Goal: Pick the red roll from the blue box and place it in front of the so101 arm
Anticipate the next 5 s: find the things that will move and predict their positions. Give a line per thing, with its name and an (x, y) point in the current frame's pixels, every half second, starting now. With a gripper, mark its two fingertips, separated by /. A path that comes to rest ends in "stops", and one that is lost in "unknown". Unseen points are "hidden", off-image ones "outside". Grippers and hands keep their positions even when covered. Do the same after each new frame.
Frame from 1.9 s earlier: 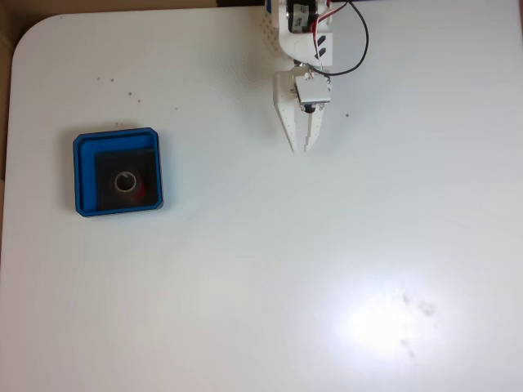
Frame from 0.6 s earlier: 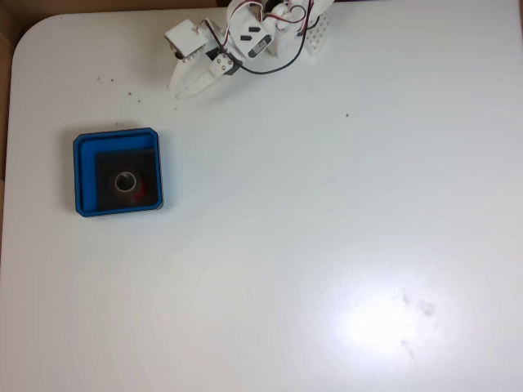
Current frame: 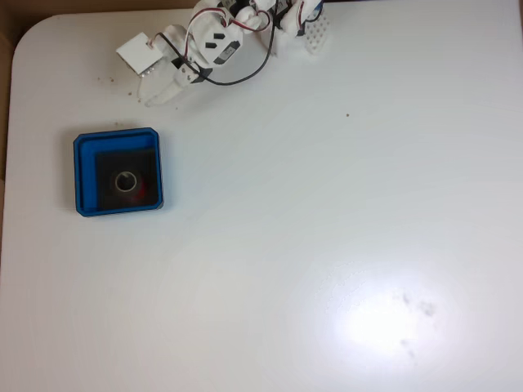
gripper: (136, 101)/(136, 101) (102, 128)/(102, 128) (127, 154)/(127, 154) (131, 172)/(132, 175) (125, 179)/(129, 193) (105, 183)/(108, 197) (94, 174)/(95, 188) (97, 174)/(98, 188) (101, 171)/(102, 185) (109, 171)/(110, 185) (111, 174)/(113, 188)

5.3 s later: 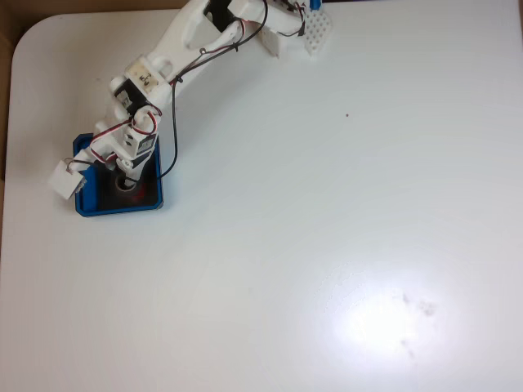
red tape roll: (127, 185) (131, 184) (130, 182) (120, 183) (193, 176) (264, 174) (295, 180) hidden hidden hidden (308, 169)
gripper: (114, 174)/(116, 188) (118, 175)/(120, 189) (118, 174)/(119, 179) (112, 173)/(113, 174) (153, 178)/(154, 179) (274, 181)/(276, 181) (279, 194)/(280, 195) (276, 194)/(277, 194) (279, 195)/(280, 196) (279, 196)/(280, 197) (293, 184)/(294, 185)

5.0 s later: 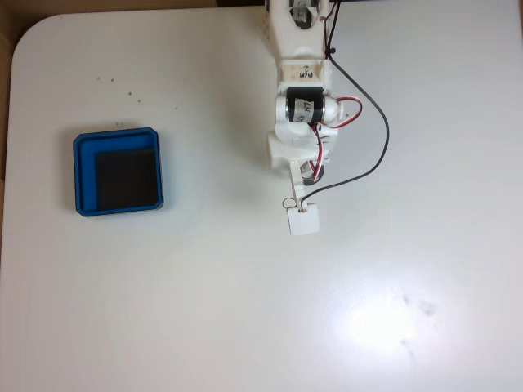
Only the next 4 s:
gripper: (293, 184)/(294, 185) (295, 189)/(296, 189) (306, 175)/(308, 175) (291, 175)/(292, 176) (290, 174)/(291, 174) (290, 169)/(296, 171) (291, 153)/(296, 154) stops

